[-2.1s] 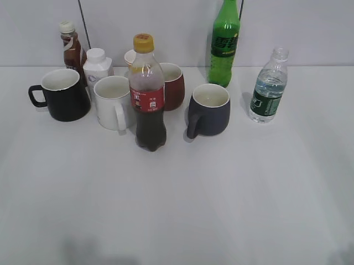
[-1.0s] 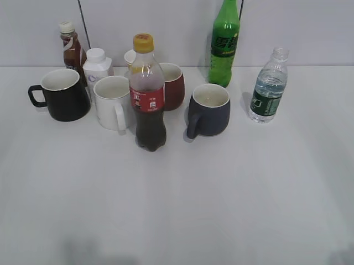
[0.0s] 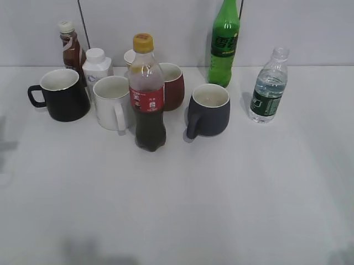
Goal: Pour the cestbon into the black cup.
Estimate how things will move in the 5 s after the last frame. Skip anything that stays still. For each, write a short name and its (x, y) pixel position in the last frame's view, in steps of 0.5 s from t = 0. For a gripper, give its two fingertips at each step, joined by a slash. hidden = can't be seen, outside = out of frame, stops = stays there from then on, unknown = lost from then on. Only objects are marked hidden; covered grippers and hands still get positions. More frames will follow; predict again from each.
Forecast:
black mug: (63, 95) (63, 95) (63, 95) (64, 94) (68, 92) (51, 82) (40, 74) (37, 71) (57, 81) (86, 105) (123, 137)
clear Cestbon water bottle: (269, 87) (269, 87) (269, 87) (269, 87) (269, 87) (269, 87) (269, 87) (270, 87) (271, 87) (268, 74) (252, 66)
robot's left gripper: outside outside/(16, 109) (20, 98)/(36, 98) (29, 88)/(42, 89) (44, 82)/(46, 83) (22, 76)/(25, 77) outside outside (24, 59)/(27, 60) (52, 81)/(55, 83) (100, 112)/(103, 114)
robot's right gripper: outside outside outside outside outside outside (353, 37)/outside (281, 111)/(313, 106) (259, 92)/(286, 87) (253, 96)/(272, 91) (237, 76)/(257, 56)

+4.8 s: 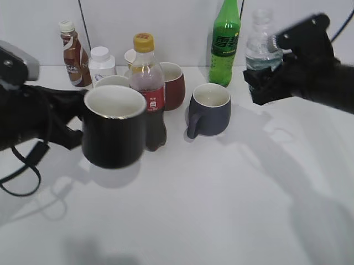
black mug: (111, 126) (147, 162) (160, 146) (162, 147) (163, 148) (163, 148) (163, 148) (156, 137) (104, 105) (29, 81) (57, 94)
clear Cestbon water bottle: (263, 60) (227, 78) (220, 87) (216, 76) (214, 69) (213, 67) (218, 75) (226, 69) (259, 50) (301, 57) (285, 70)
robot's left gripper: (84, 98)/(87, 100) (122, 126)/(125, 128) (134, 110)/(136, 112) (137, 112)/(139, 114) (137, 112)/(139, 114) (137, 112)/(139, 114) (137, 112)/(139, 114) (134, 109)/(136, 111) (50, 67)/(53, 68) outside (25, 86)/(27, 86)
robot's right gripper: (246, 74)/(268, 60) (219, 96)/(232, 69) (216, 101)/(221, 70) (214, 89)/(214, 57) (217, 75)/(217, 43) (217, 69)/(216, 37) (219, 68)/(219, 36) (213, 90)/(225, 61) (270, 56)/(296, 46) (280, 71)/(303, 67) (268, 79)/(289, 76)

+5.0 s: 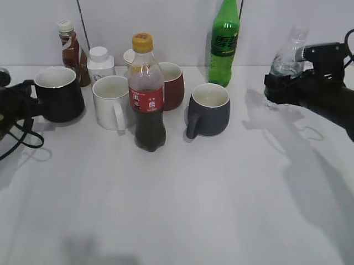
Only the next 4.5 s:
black mug: (57, 94) (58, 99) (59, 102) stops
clear Cestbon water bottle: (285, 70) (279, 82) (274, 90) stops
robot's left gripper: (25, 86)/(27, 86) (28, 95)/(31, 96) (24, 105)/(35, 105) (8, 104)/(28, 105) outside outside outside stops
robot's right gripper: (268, 79)/(289, 76) (260, 97)/(280, 93) (257, 98)/(277, 93) (258, 83)/(285, 77) outside outside outside stops

